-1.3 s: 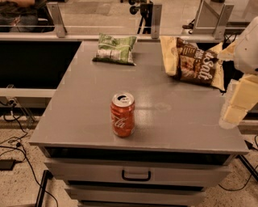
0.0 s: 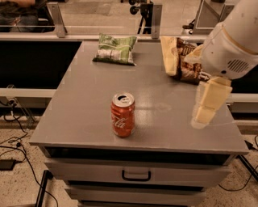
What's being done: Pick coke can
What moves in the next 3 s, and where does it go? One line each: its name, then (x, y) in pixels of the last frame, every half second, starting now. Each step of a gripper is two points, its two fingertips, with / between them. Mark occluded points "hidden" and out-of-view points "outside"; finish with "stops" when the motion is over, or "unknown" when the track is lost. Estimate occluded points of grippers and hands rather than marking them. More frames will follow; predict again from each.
red coke can: (123, 115) (123, 115) (123, 115) (123, 115) (123, 115) (121, 111) (118, 107)
robot gripper: (198, 125)/(185, 59) (159, 129)/(141, 67) (140, 131)/(120, 73) (131, 129)/(113, 80) (124, 122)/(114, 93) (121, 117)/(111, 90) (118, 112)/(108, 88)

